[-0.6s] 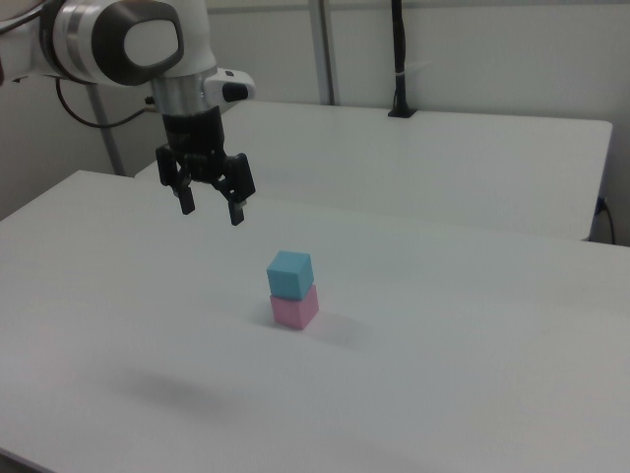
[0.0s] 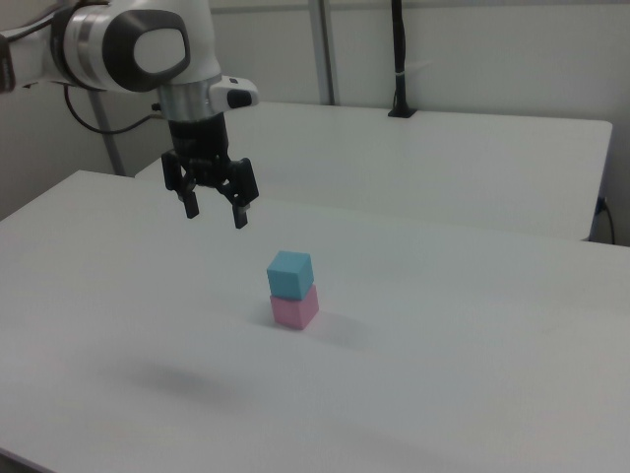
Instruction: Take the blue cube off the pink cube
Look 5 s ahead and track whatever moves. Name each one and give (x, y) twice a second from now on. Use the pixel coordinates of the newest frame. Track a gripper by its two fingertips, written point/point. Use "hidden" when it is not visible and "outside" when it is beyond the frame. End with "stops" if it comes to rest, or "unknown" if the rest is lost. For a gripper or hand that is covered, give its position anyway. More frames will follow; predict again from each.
blue cube: (290, 275) (290, 275) (290, 275) (287, 274) (290, 274) (325, 290) (376, 313) (394, 324) (409, 333) (422, 341) (422, 341)
gripper: (240, 226)/(195, 217) (277, 229)/(235, 223) (306, 256)/(267, 251) (302, 267)/(273, 264) (302, 266)/(277, 264) (313, 260)/(286, 257) (388, 301)/(358, 297) (432, 332)/(403, 328) (446, 327)/(400, 320) (399, 268)/(356, 257) (255, 203)/(212, 195)

